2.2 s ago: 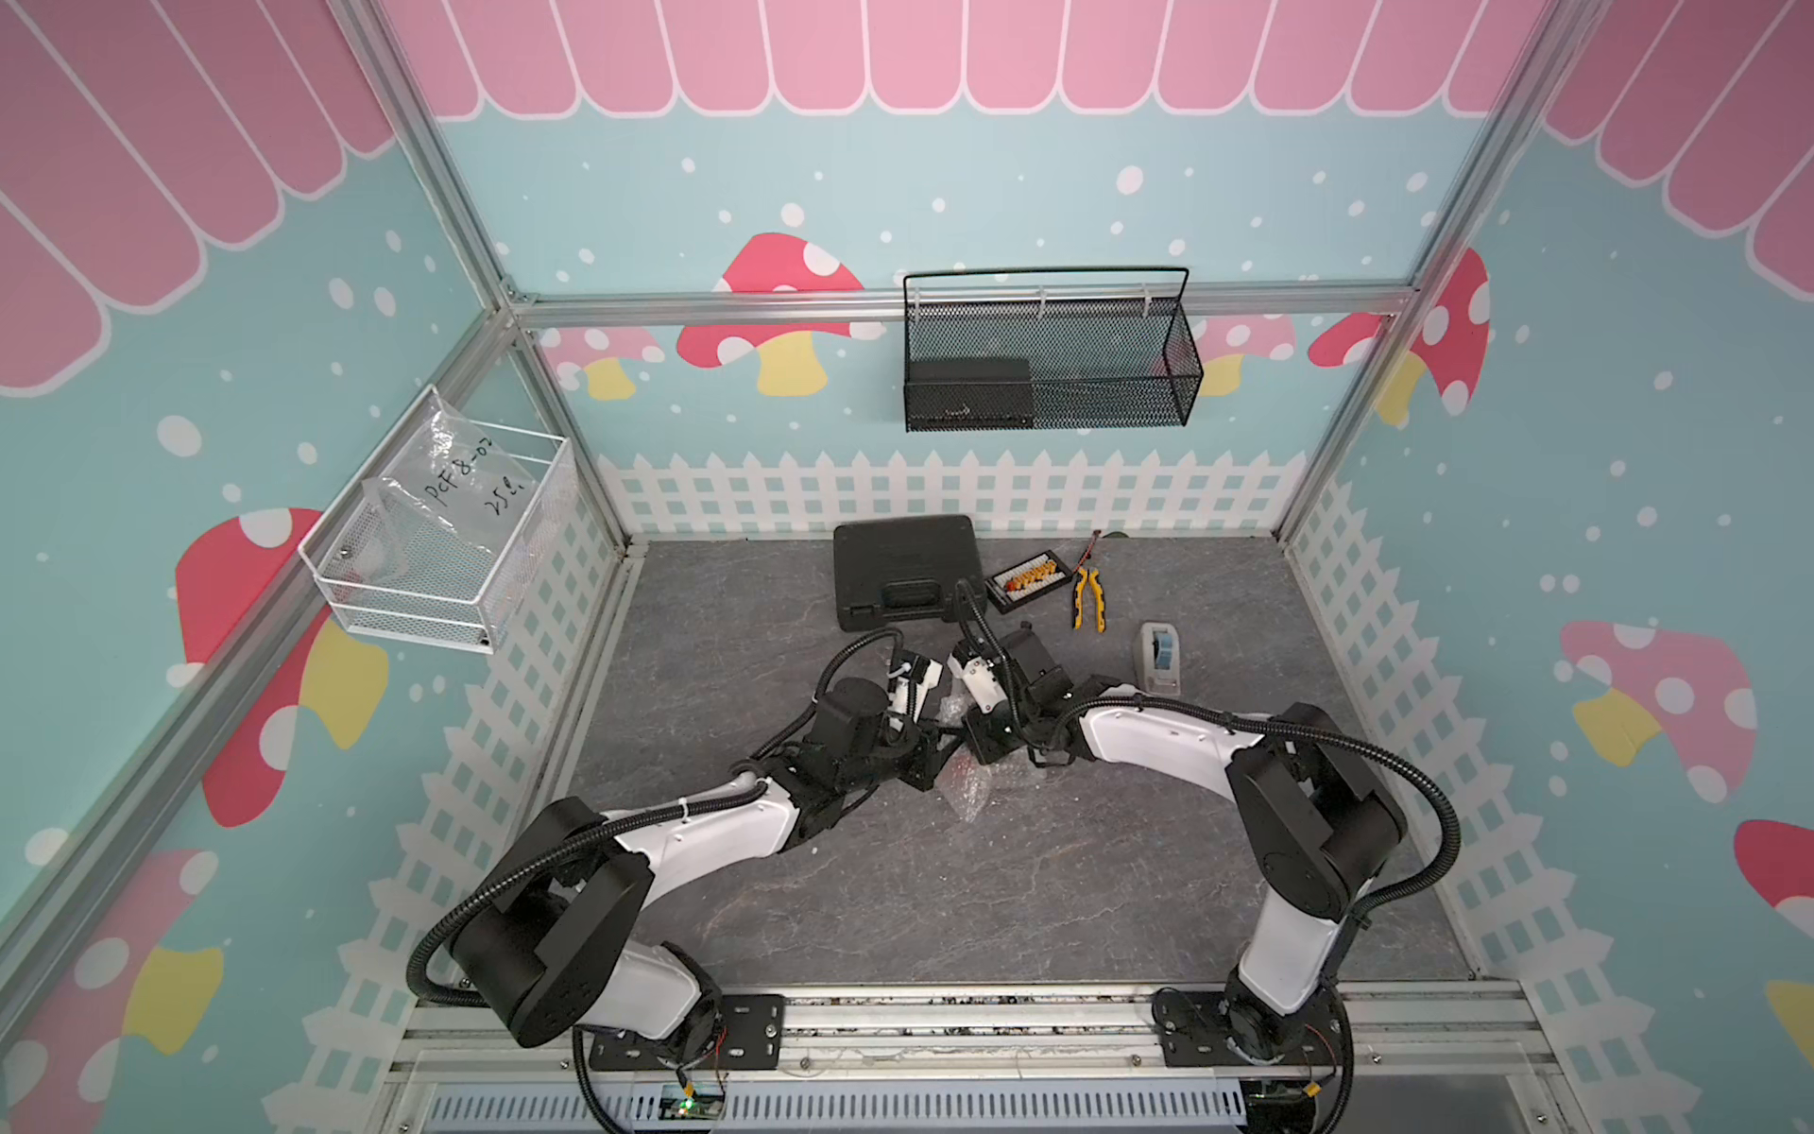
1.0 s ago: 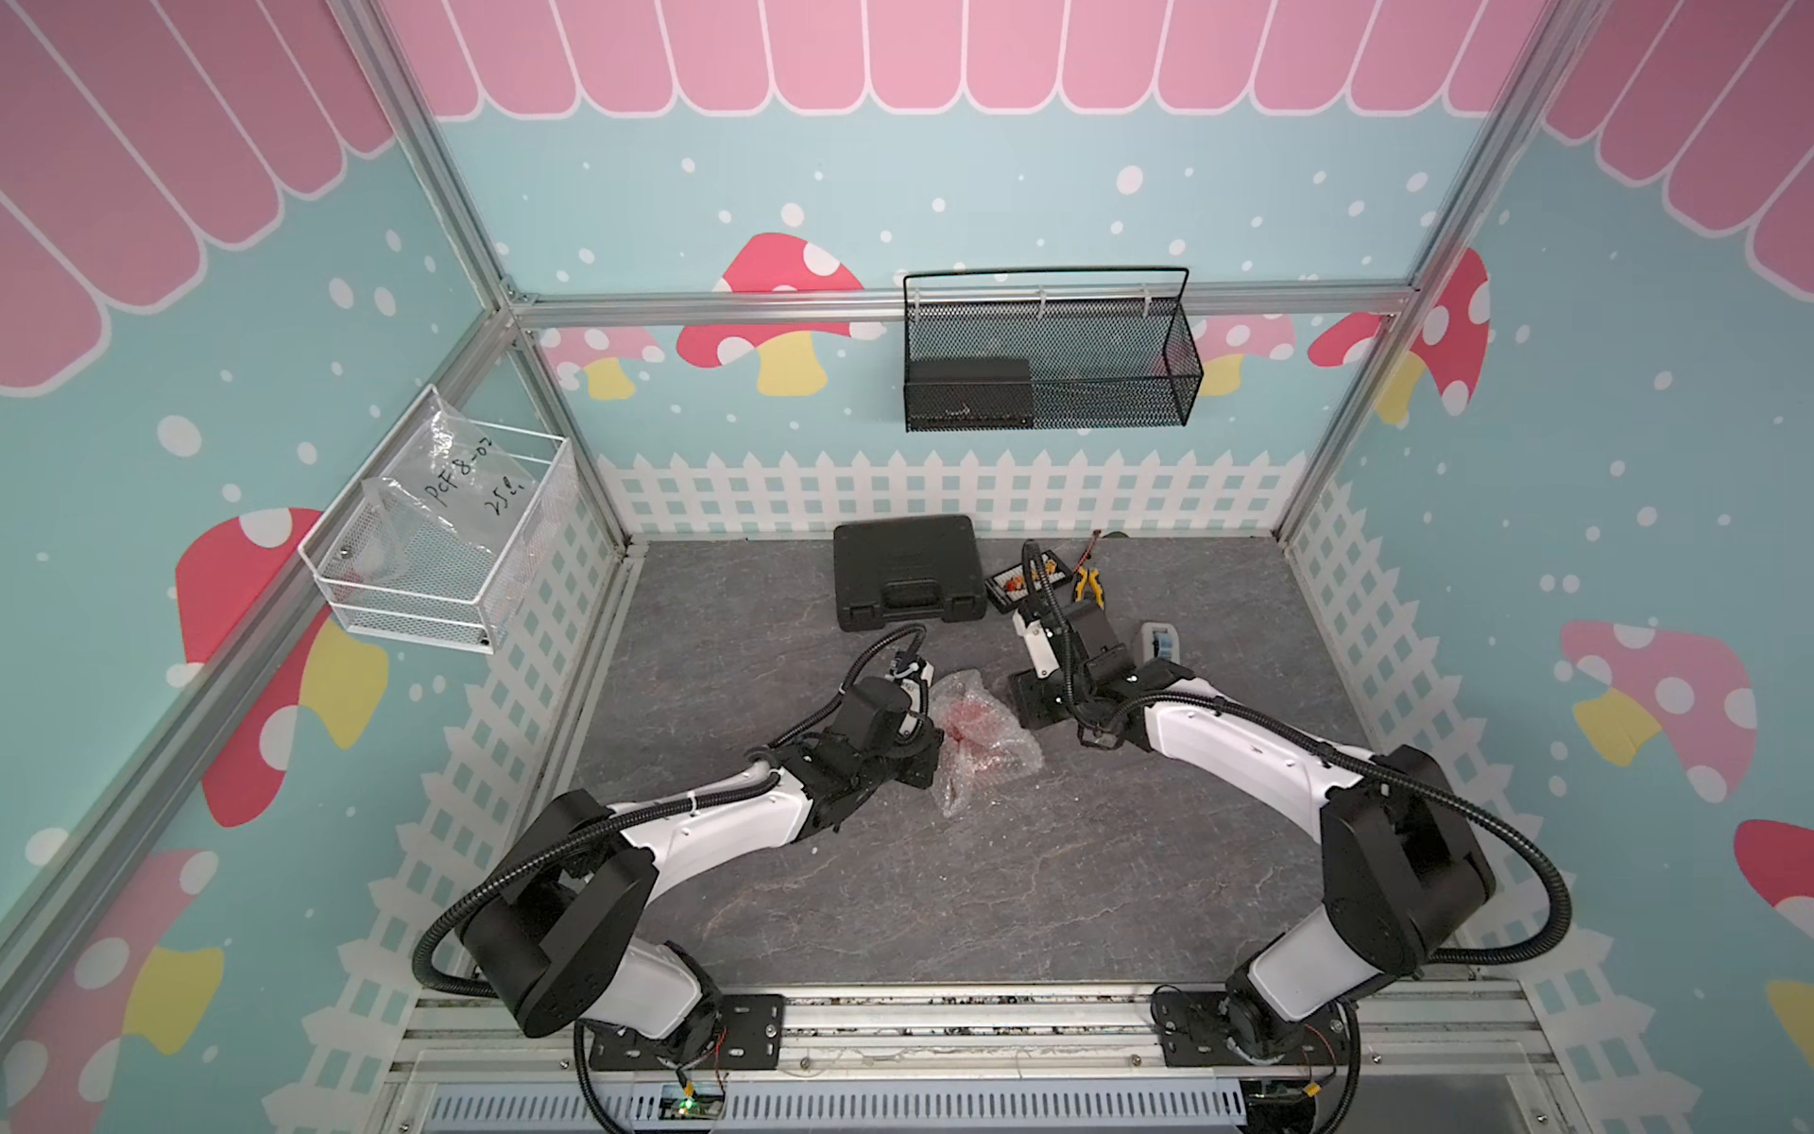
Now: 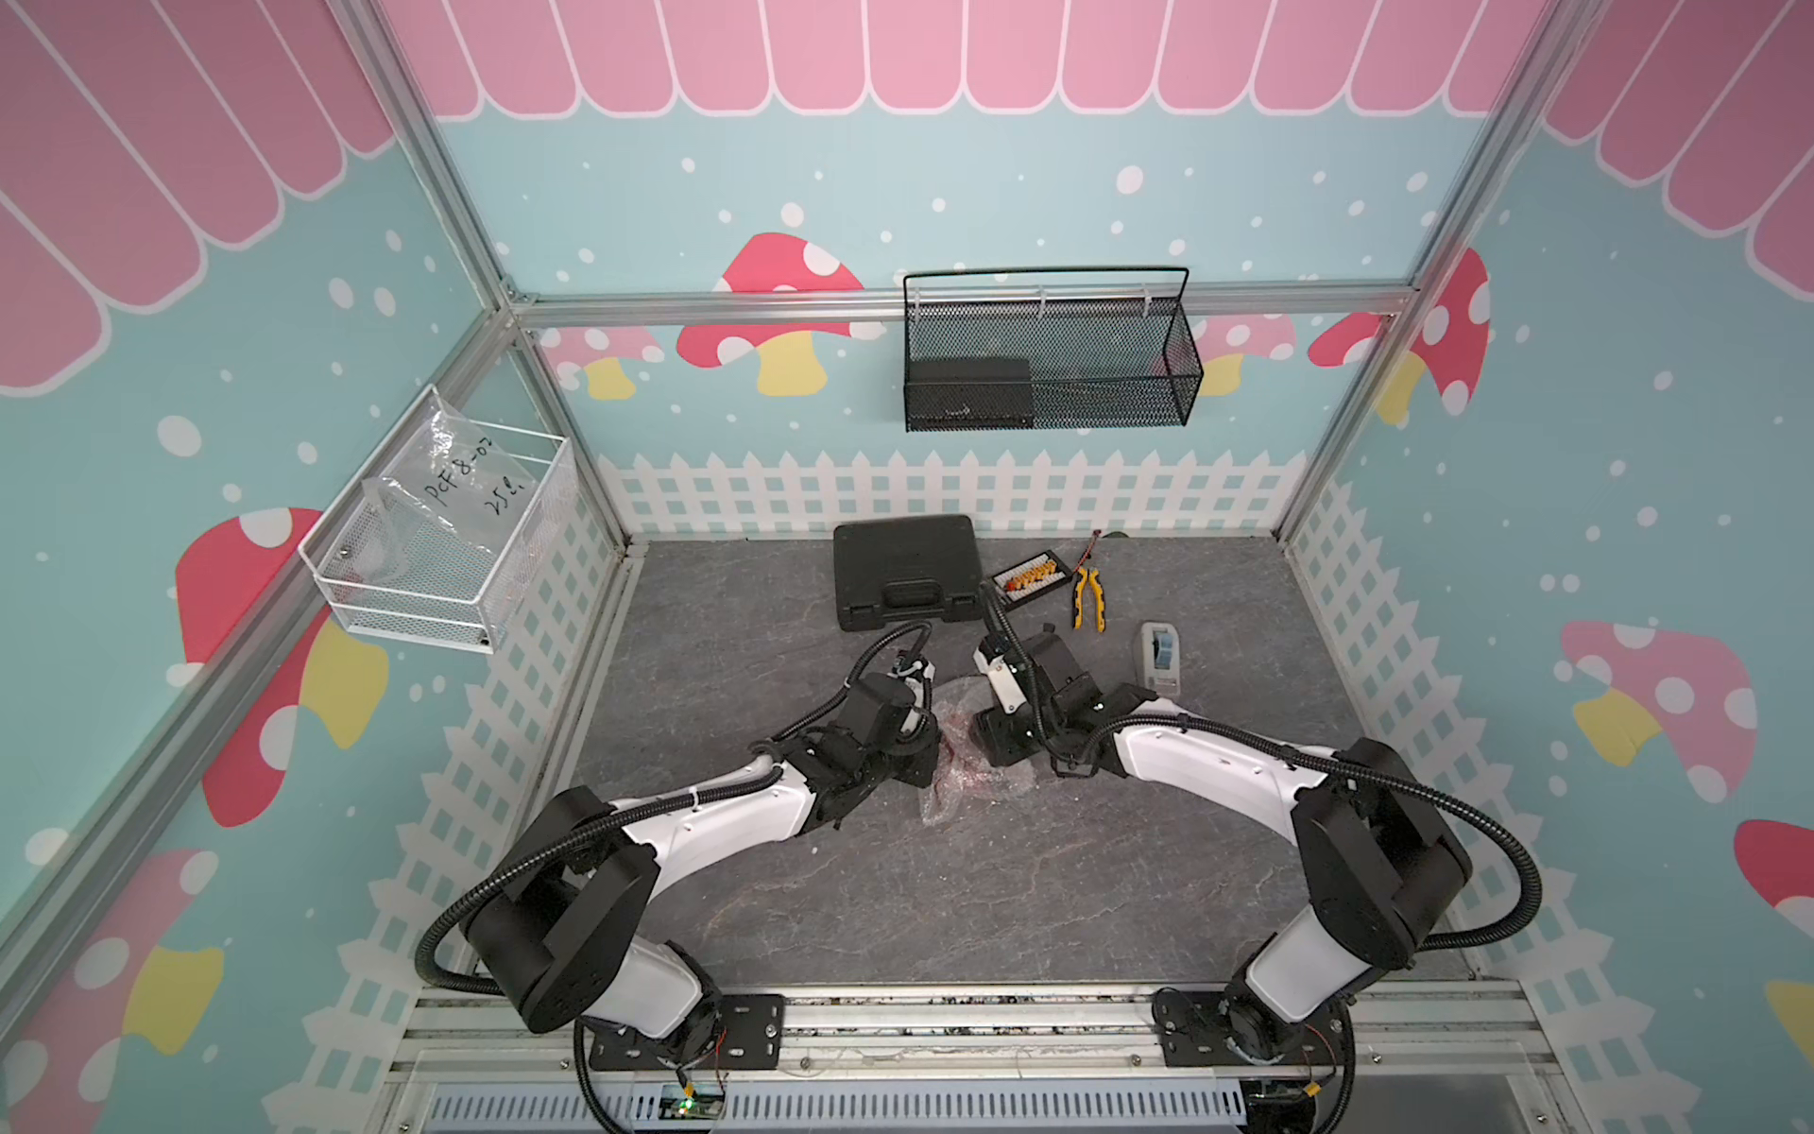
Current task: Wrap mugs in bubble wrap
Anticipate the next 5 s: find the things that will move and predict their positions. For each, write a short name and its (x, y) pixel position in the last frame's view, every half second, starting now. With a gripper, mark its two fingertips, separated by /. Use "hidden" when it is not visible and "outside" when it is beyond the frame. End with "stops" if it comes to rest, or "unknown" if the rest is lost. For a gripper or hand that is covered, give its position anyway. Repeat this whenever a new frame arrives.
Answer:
robot's left gripper: (927, 733)/(940, 738) (941, 727)/(956, 733) (962, 737)/(977, 743) (966, 736)/(981, 743) (967, 743)/(984, 752) (953, 734)/(984, 747) (821, 716)/(857, 690) (895, 732)/(918, 711) (919, 750)/(950, 738) (915, 738)/(953, 728) (928, 765)/(969, 759)

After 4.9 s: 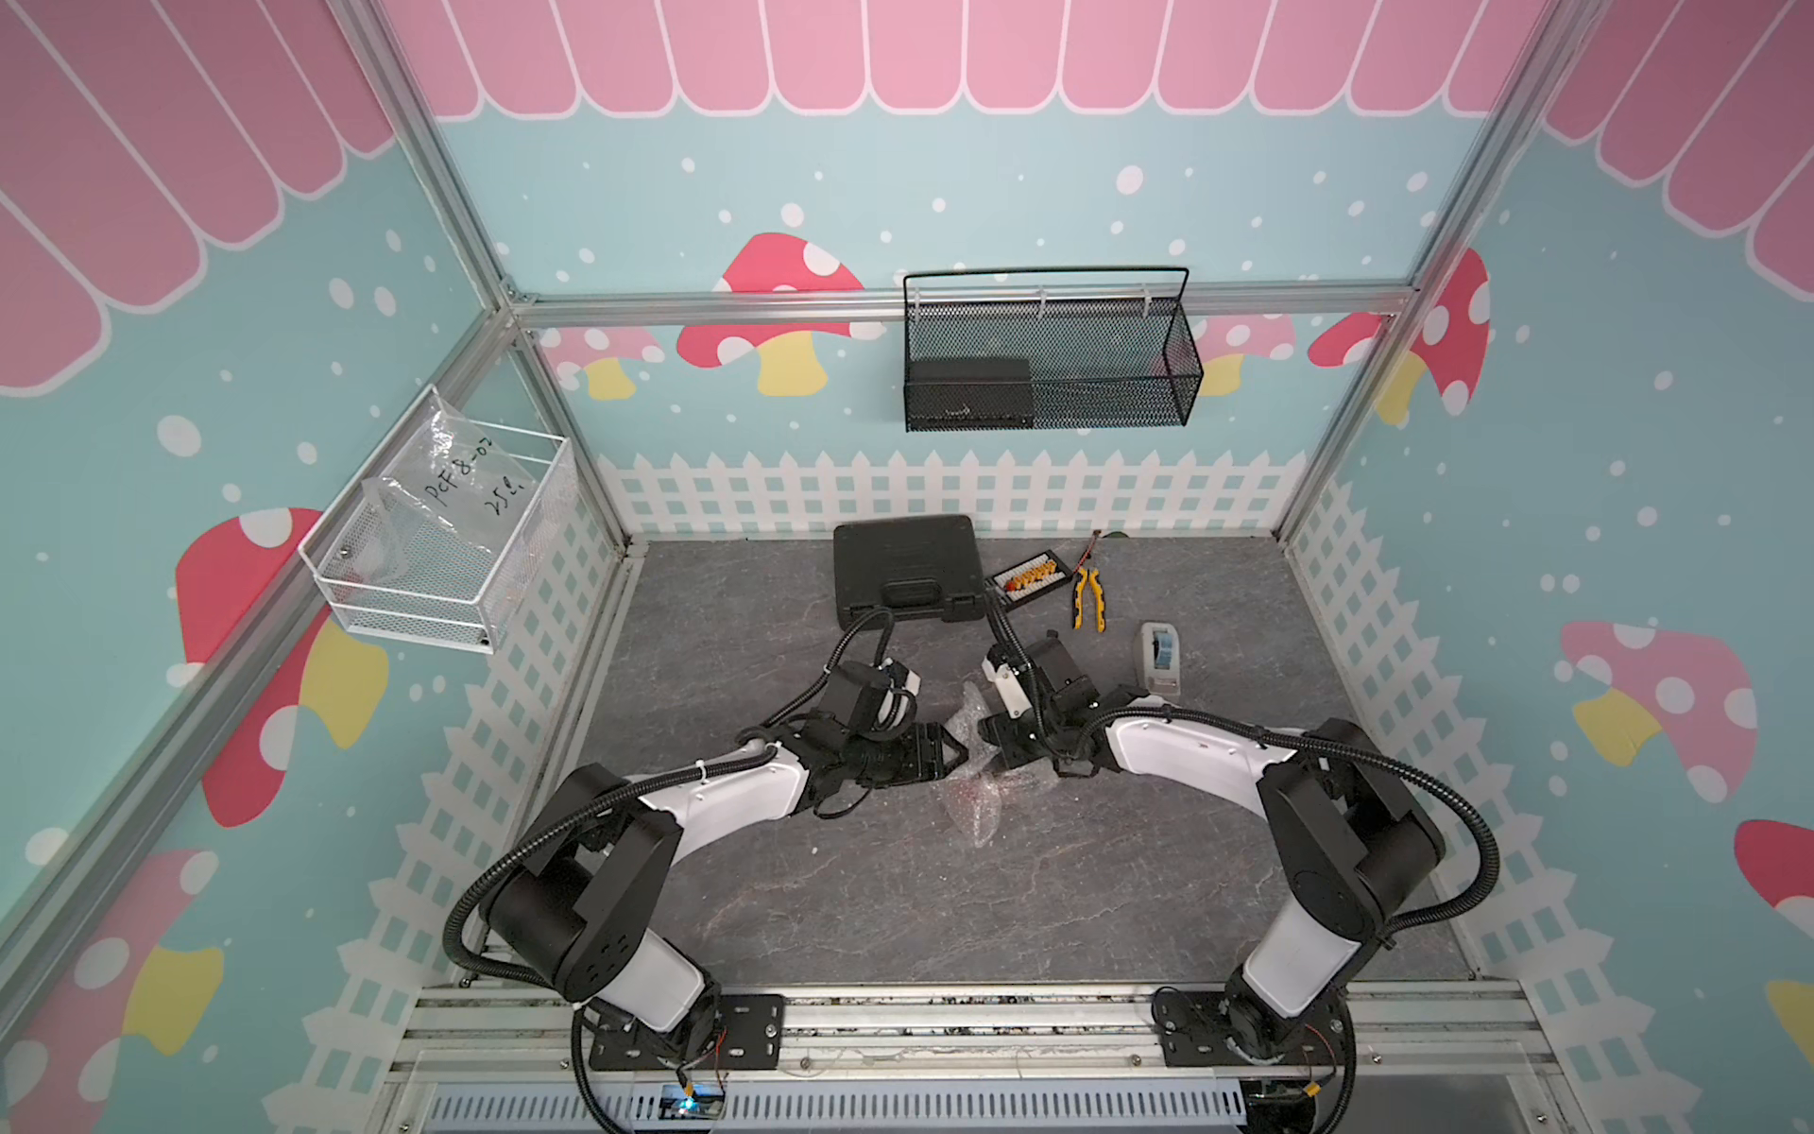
robot's right gripper: (977, 744)/(1014, 730) (987, 726)/(1027, 710) (1025, 684)/(1059, 683) (995, 681)/(1013, 695) (984, 694)/(1000, 698) (1028, 707)/(1055, 703) (1187, 678)/(1216, 684) (1173, 676)/(1198, 682) (1149, 696)/(1174, 705) (1151, 689)/(1165, 695) (1166, 688)/(1167, 688)

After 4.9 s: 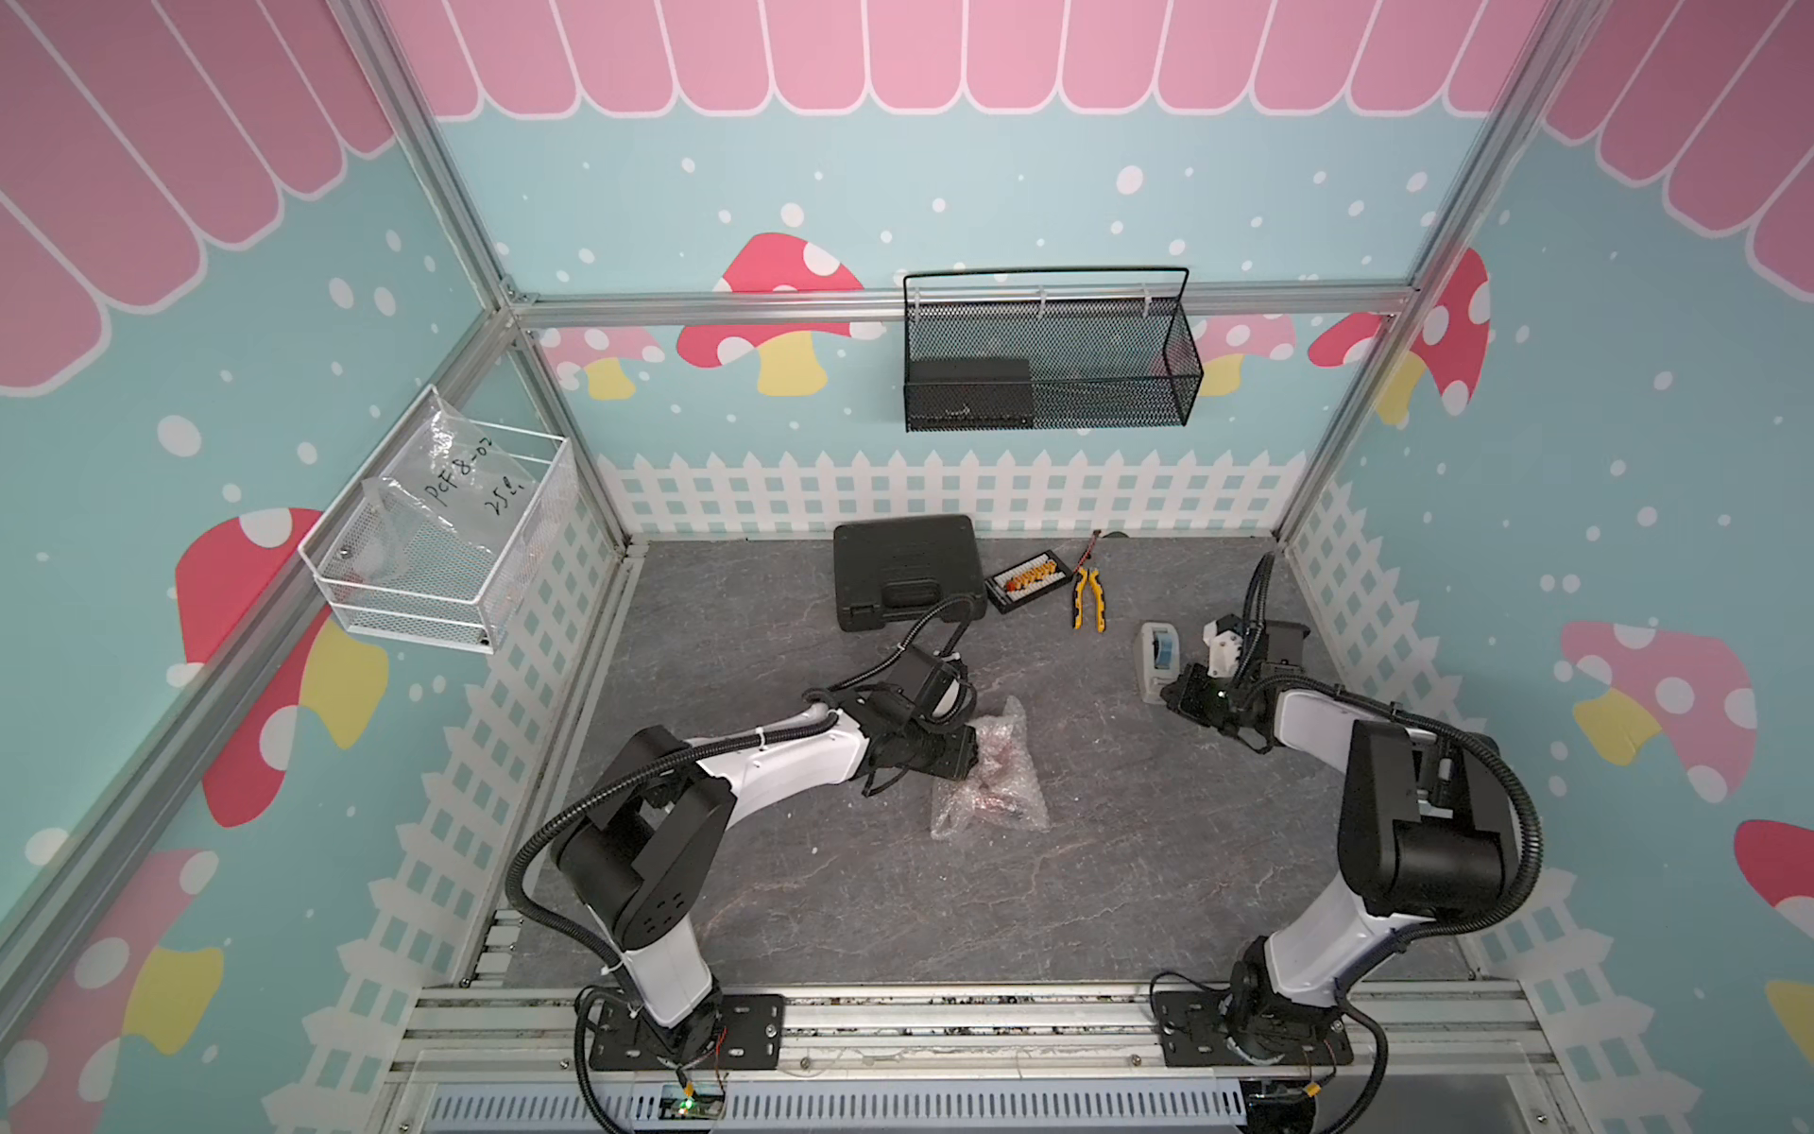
robot's right gripper: (1164, 692)/(1165, 693) (1177, 665)/(1178, 666) (1182, 709)/(1183, 710) (1179, 798)/(1180, 799) (1191, 799)/(1232, 818) (1162, 709)/(1197, 720) (1155, 718)/(1183, 728) (1154, 717)/(1169, 725) (1162, 712)/(1171, 719) (1169, 708)/(1172, 710) (1177, 724)/(1178, 725)

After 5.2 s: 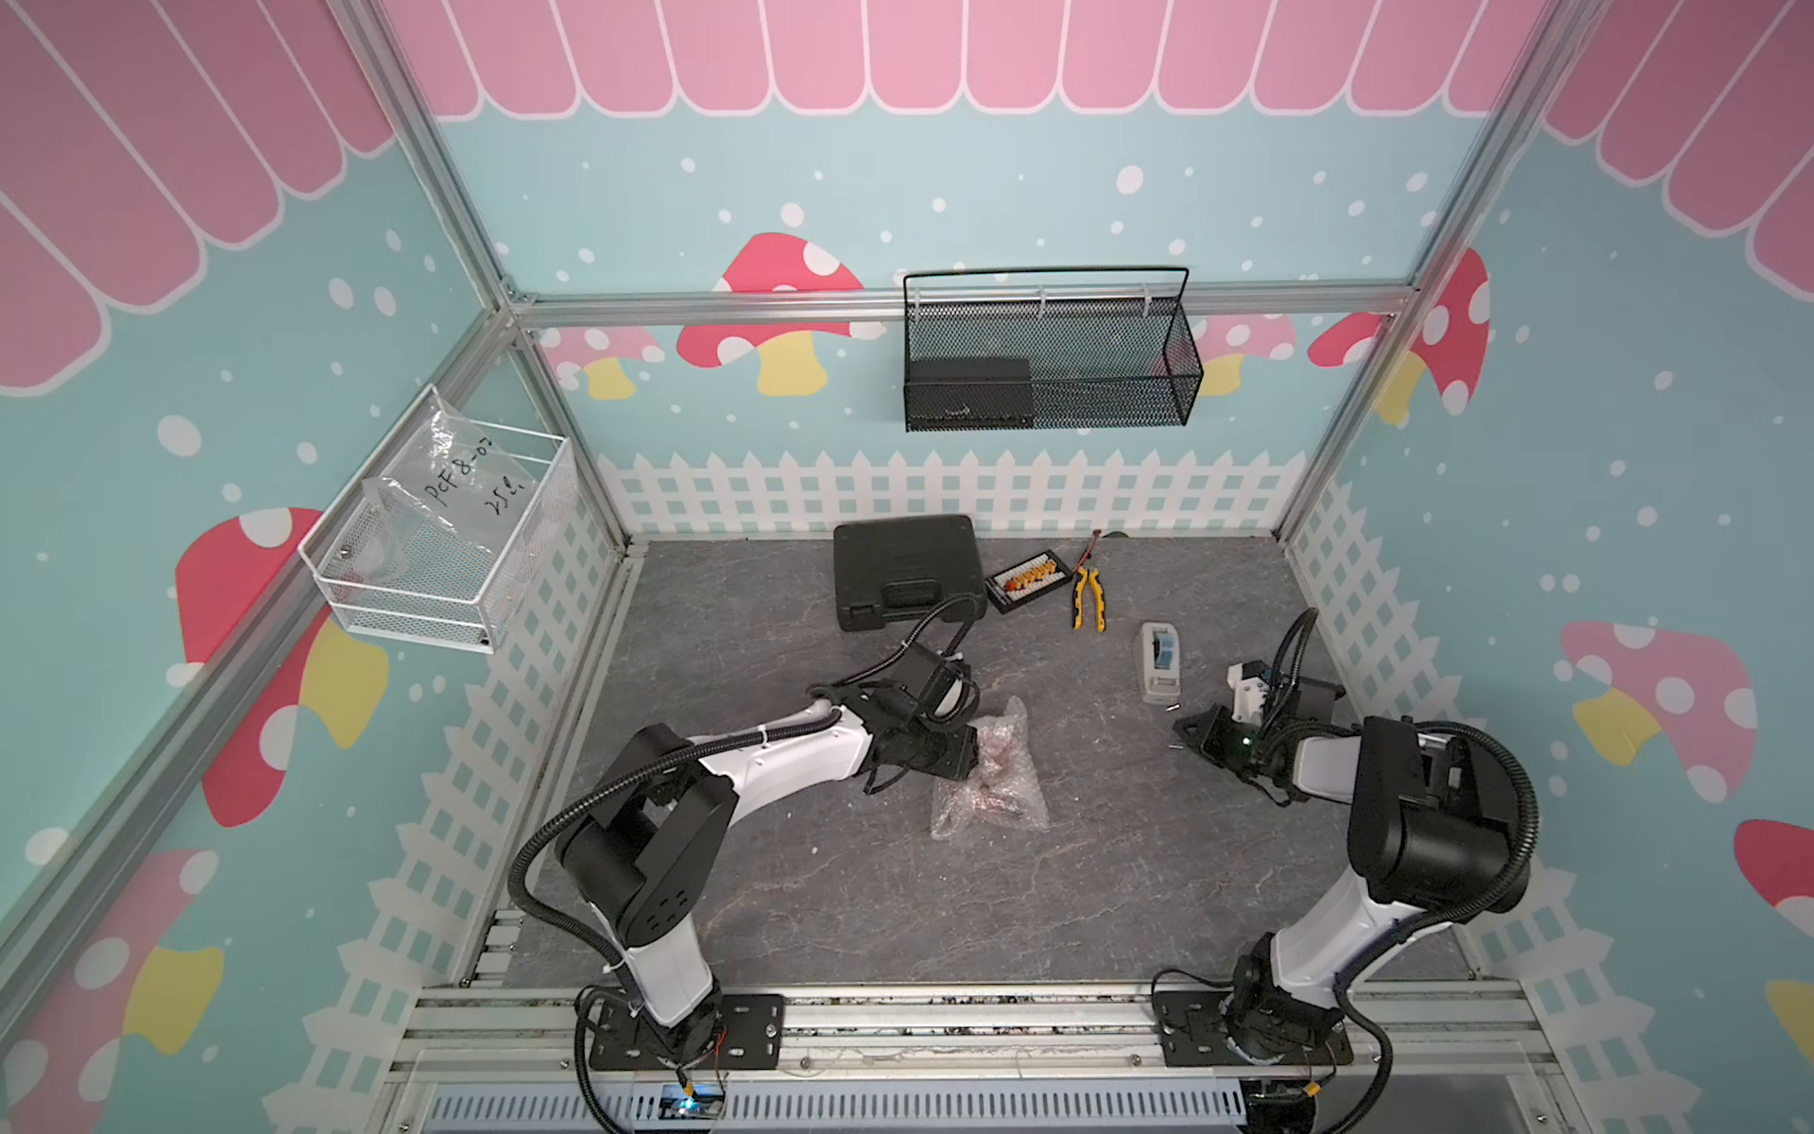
robot's right gripper: (1178, 727)/(1179, 728) (1170, 691)/(1171, 691) (1073, 706)/(1074, 706) (982, 739)/(983, 739) (987, 735)/(988, 735) (1003, 755)/(1003, 755) (1018, 796)/(1020, 795) (998, 786)/(999, 786) (995, 725)/(996, 725) stops

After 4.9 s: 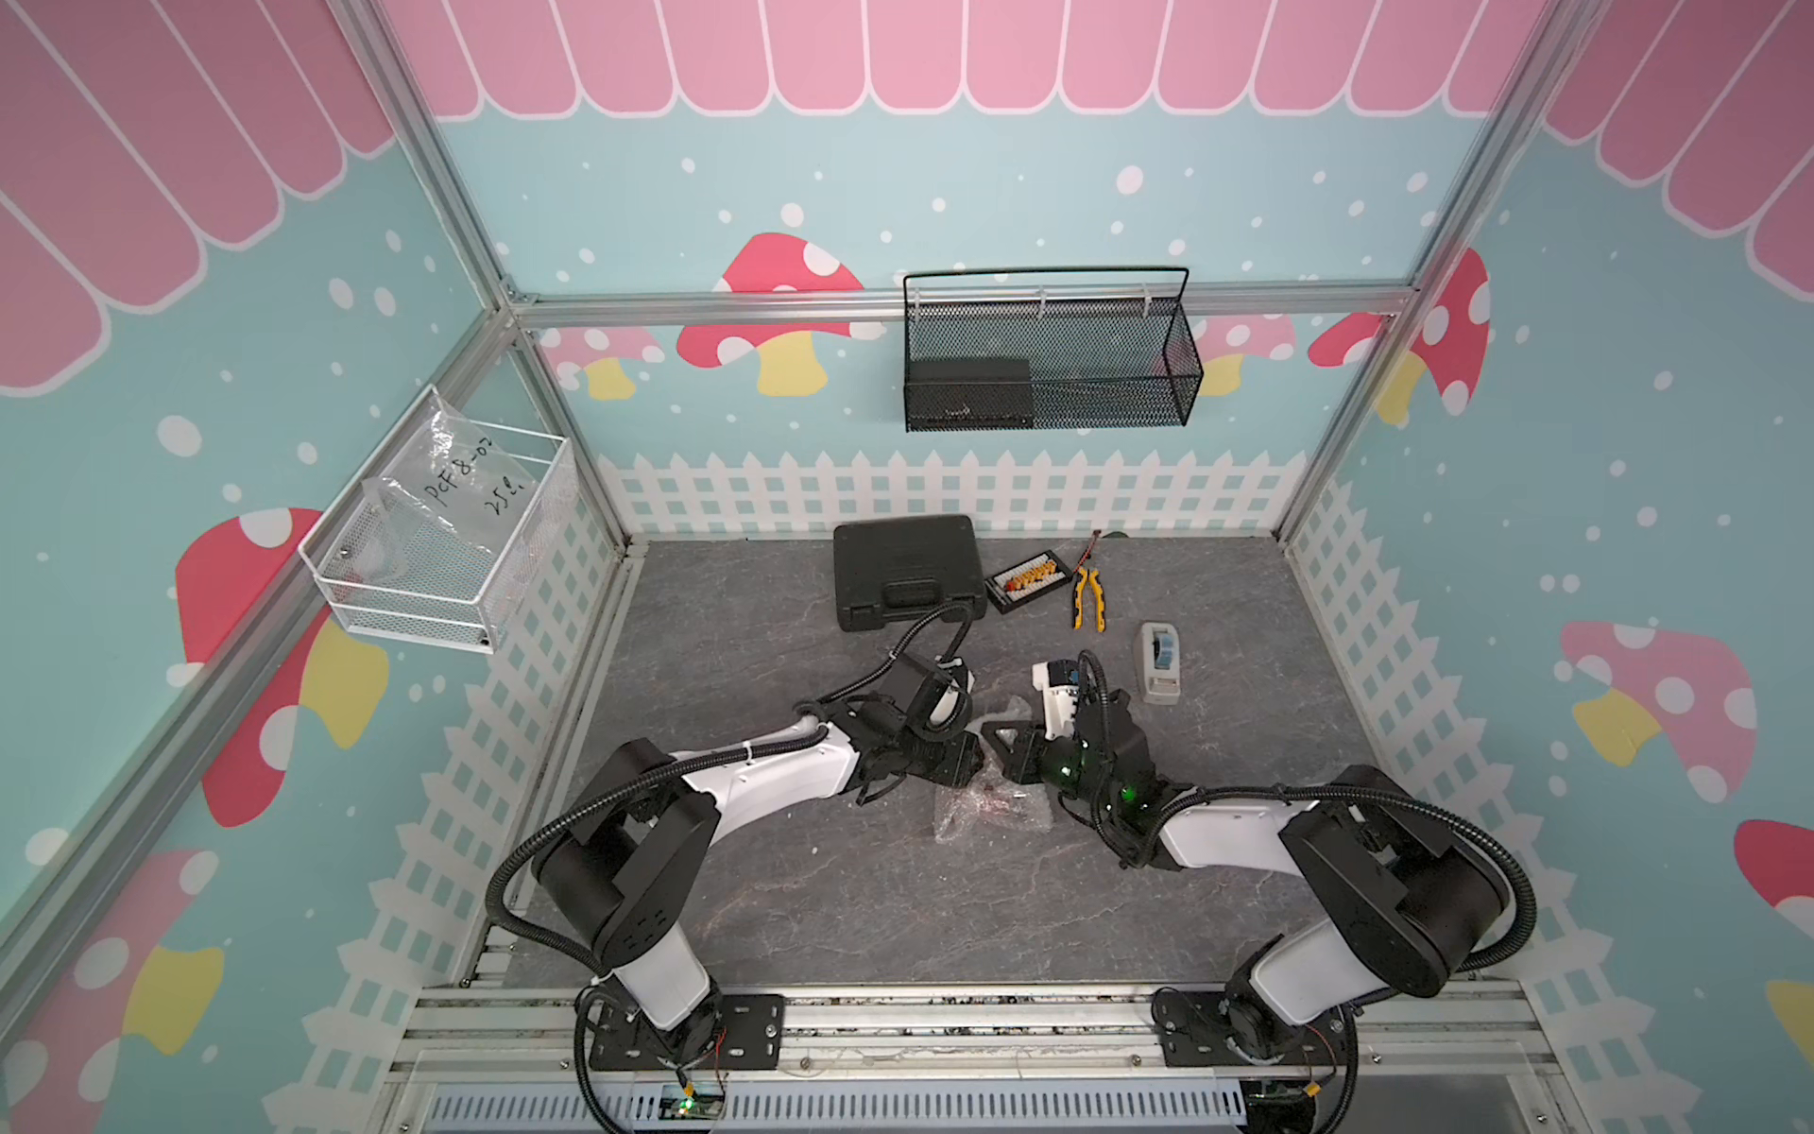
robot's left gripper: (951, 753)/(983, 762) (944, 751)/(983, 763) (941, 700)/(986, 705) (958, 706)/(999, 711) stops
robot's right gripper: (985, 727)/(986, 727) (989, 727)/(990, 727) (993, 731)/(994, 731) (993, 732)/(994, 732) (999, 735)/(1004, 734) (1018, 757)/(1040, 753) (1012, 773)/(1041, 766) (1022, 796)/(1056, 786) (1034, 771)/(1068, 761) (1019, 811)/(1042, 803) (1029, 799)/(1067, 785)

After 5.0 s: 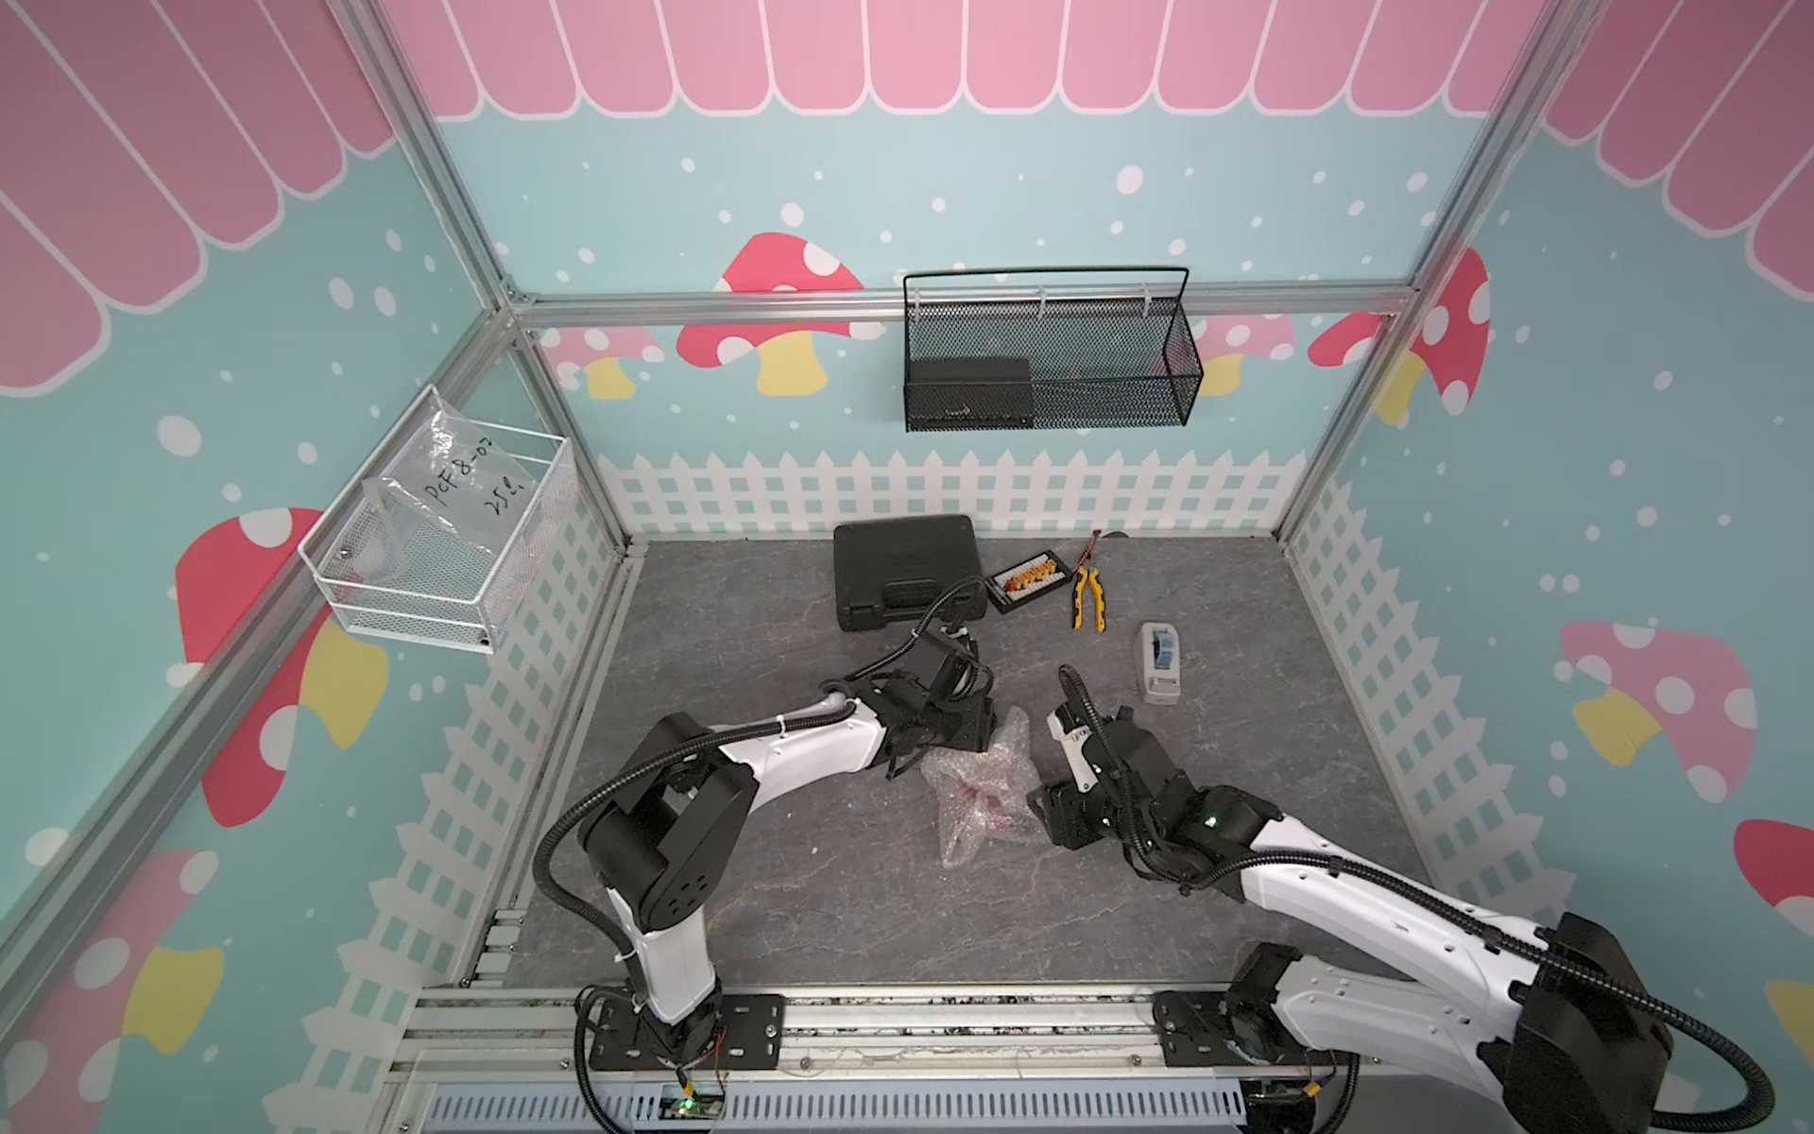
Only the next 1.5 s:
robot's left gripper: (953, 716)/(995, 722) (841, 594)/(911, 585) (639, 713)/(707, 676) (668, 693)/(739, 673)
robot's right gripper: (1029, 799)/(1067, 784) (1144, 665)/(1225, 668) (1285, 714)/(1363, 752) (1288, 714)/(1363, 756)

